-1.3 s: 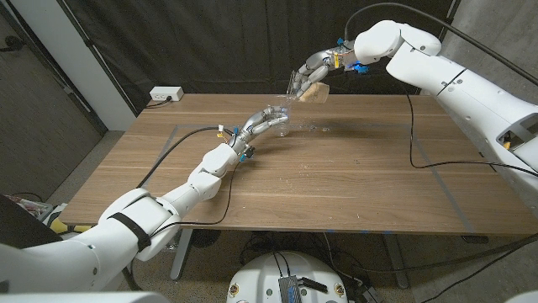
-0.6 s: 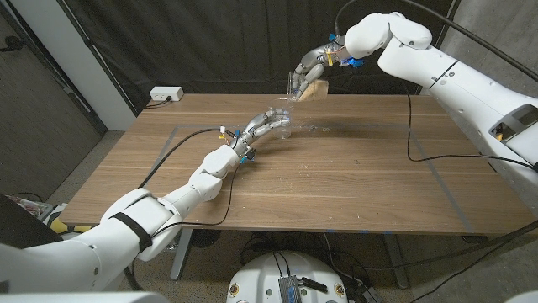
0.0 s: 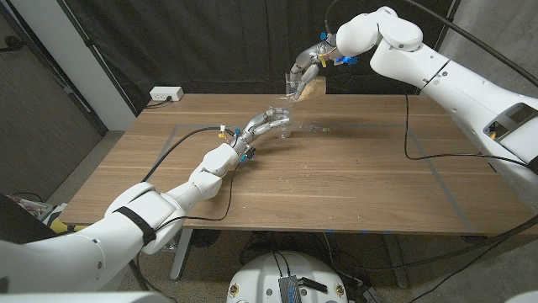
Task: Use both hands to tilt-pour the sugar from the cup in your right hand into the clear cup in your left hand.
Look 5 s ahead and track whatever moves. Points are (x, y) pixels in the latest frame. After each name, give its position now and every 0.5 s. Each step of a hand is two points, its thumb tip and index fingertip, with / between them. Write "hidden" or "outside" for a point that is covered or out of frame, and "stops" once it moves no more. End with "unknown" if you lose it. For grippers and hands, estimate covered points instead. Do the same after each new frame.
clear square cup: (305, 88) (304, 88) (304, 88) (304, 88) (304, 88) (304, 88) (303, 87) (304, 85) (307, 79) (313, 71) (320, 64)
light brown sugar: (314, 89) (310, 91) (307, 93) (299, 102) (288, 115) (282, 125) (281, 124) (281, 124) (280, 124) (277, 122) (274, 120)
right robot hand: (296, 98)/(291, 89) (296, 99)/(290, 89) (297, 99)/(289, 89) (297, 100)/(289, 89) (297, 100)/(290, 89) (298, 100)/(290, 89) (298, 99)/(289, 88) (299, 97)/(291, 86) (299, 91)/(294, 79) (302, 83)/(299, 71) (308, 74)/(308, 62)

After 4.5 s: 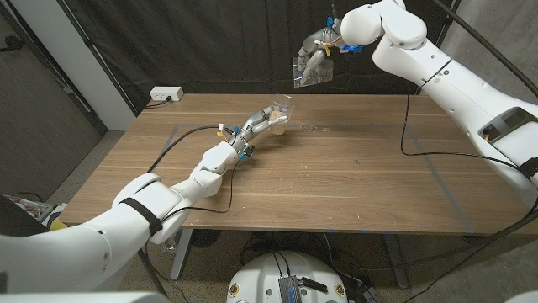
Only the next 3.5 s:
clear round plastic cup: (280, 114) (277, 111) (274, 109) (271, 106) (267, 103) (264, 100) (260, 97) (257, 95)
clear square cup: (313, 71) (320, 64) (330, 61) (338, 62) (346, 63) (353, 66) (360, 73) (365, 83)
light brown sugar: (277, 122) (274, 120) (272, 117) (269, 114) (265, 111) (262, 108) (259, 106) (256, 104)
left robot hand: (288, 117)/(280, 108) (283, 115)/(279, 106) (281, 114)/(277, 104) (277, 111)/(272, 101) (274, 109)/(267, 99) (270, 106)/(263, 96) (267, 103)/(258, 94) (264, 100)/(254, 91)
right robot hand: (302, 83)/(299, 71) (308, 74)/(308, 62) (318, 65)/(319, 55) (328, 62)/(330, 54) (338, 60)/(340, 53) (346, 61)/(346, 55) (351, 68)/(353, 62) (356, 76)/(359, 71)

